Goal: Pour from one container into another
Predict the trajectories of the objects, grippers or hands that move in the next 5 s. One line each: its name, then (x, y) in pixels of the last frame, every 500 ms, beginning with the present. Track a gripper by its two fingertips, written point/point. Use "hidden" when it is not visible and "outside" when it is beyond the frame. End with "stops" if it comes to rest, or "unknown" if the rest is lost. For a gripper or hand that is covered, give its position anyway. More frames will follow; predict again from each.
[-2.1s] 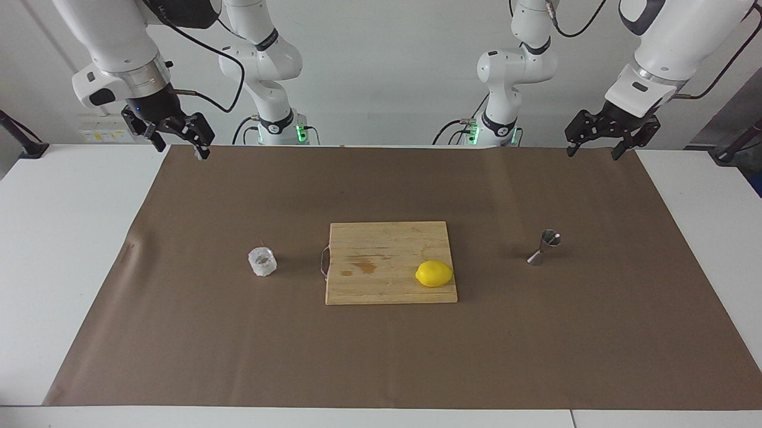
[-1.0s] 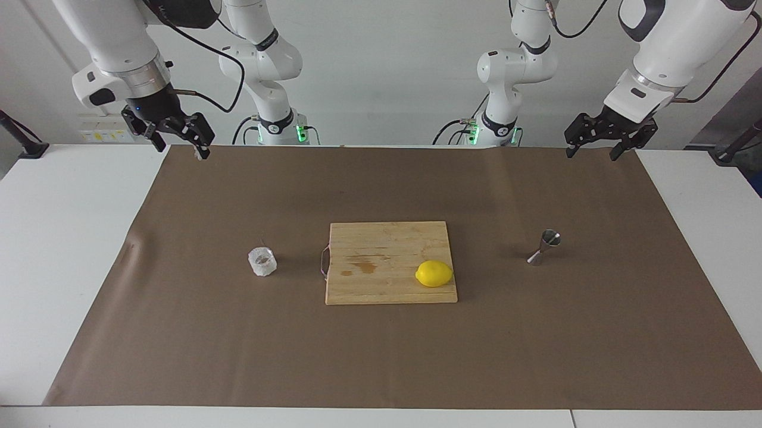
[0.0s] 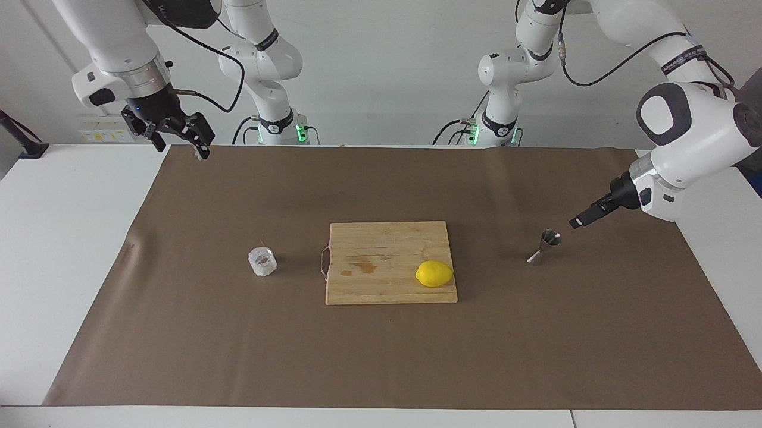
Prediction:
metal jigger: (544, 247) (544, 247) (544, 247) (544, 247) (544, 247) (544, 247) (544, 247) (543, 247) (541, 248) (539, 248) (514, 242)
robot's left gripper: (575, 225)/(596, 211) (565, 228)/(561, 203) (575, 239)/(551, 214) (574, 244)/(546, 220) (566, 248)/(537, 225) (566, 249)/(537, 226) (564, 249)/(537, 228) (560, 248)/(539, 232) (556, 247)/(541, 235) (554, 246)/(540, 234) (535, 240)/(521, 225)

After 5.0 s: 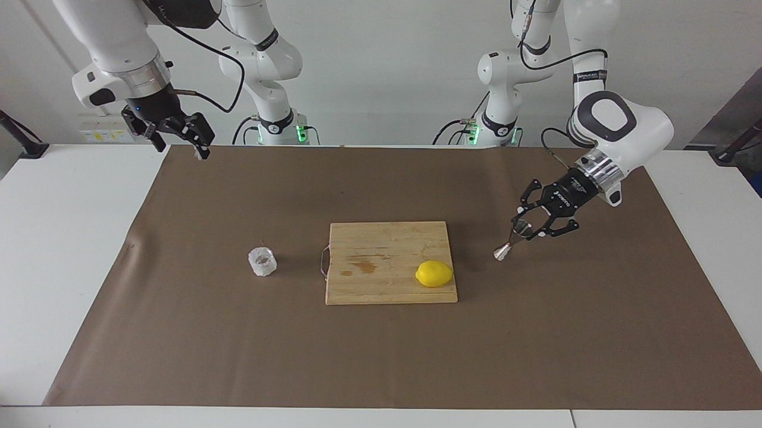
metal jigger: (512, 241) (435, 235) (387, 234) (377, 243) stops
robot's left gripper: (530, 239)/(516, 224) (450, 233)/(437, 217) (396, 227)/(384, 213) (387, 242)/(374, 229) (384, 242)/(372, 230) (388, 247)/(369, 228) (387, 234)/(363, 208) (412, 237)/(399, 208) (417, 248)/(429, 231) (444, 249)/(474, 239) (498, 239)/(534, 232)
robot's right gripper: (164, 149)/(205, 155) (164, 149)/(205, 155) (164, 149)/(205, 155) (164, 149)/(205, 155) (164, 149)/(205, 155) (164, 149)/(205, 155) (164, 149)/(205, 155) (167, 149)/(208, 155) (179, 158)/(223, 152) (181, 174)/(222, 155) (203, 204)/(231, 175)

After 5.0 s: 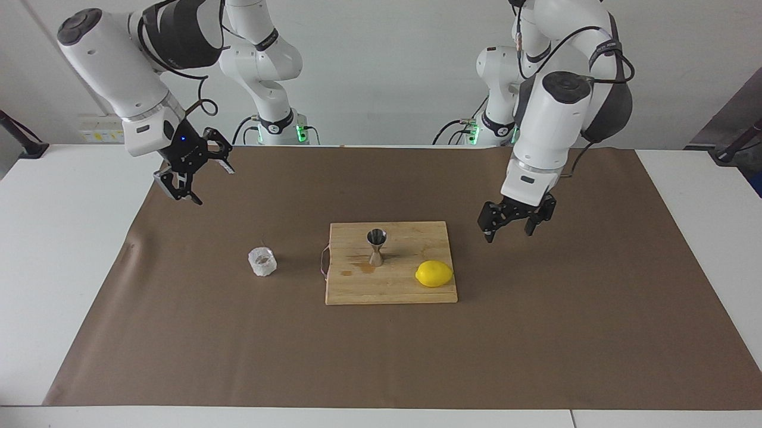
small clear glass: (262, 262) (262, 262) (262, 262) (262, 262) (262, 262) (262, 262) (262, 262) (262, 262) (263, 262) (261, 262) (287, 248)
robot's left gripper: (493, 239)/(529, 233) (565, 217)/(602, 212) (590, 191)/(629, 188) (584, 160)/(625, 158) (578, 157)/(618, 157) stops
robot's right gripper: (201, 202)/(230, 173) (222, 230)/(237, 198) (232, 246)/(241, 216) (236, 256)/(244, 227) (239, 268)/(247, 239) (251, 276)/(260, 247) (256, 281)/(265, 252) (261, 280)/(269, 252) (269, 275)/(273, 259) (266, 276)/(272, 261) (289, 264)/(297, 247)

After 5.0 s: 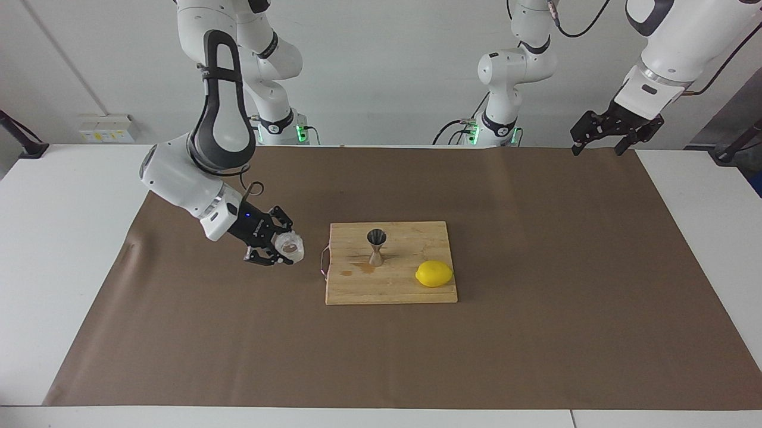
small clear glass: (289, 247) (327, 233) (355, 224) (364, 222) (359, 225) stops
robot's right gripper: (292, 262)/(300, 245) (324, 251)/(331, 234) (357, 237)/(362, 222) (356, 239)/(359, 224) stops

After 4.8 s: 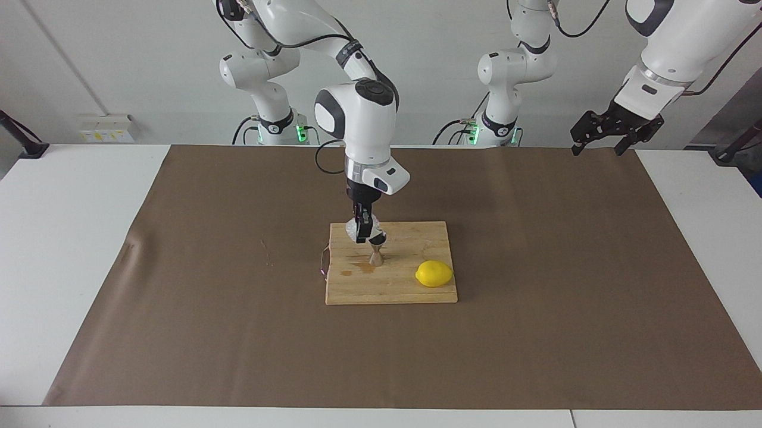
small clear glass: (362, 228) (353, 231) (321, 239) (289, 243) (270, 244) (265, 246) stops
robot's right gripper: (361, 242)/(359, 228) (351, 245)/(351, 231) (319, 255)/(321, 239) (285, 260)/(286, 244) (272, 257)/(273, 242) (266, 263)/(268, 234) (230, 248)/(240, 219) (204, 235)/(231, 207) (215, 211)/(256, 200) (188, 177)/(233, 174) (181, 154)/(226, 153)

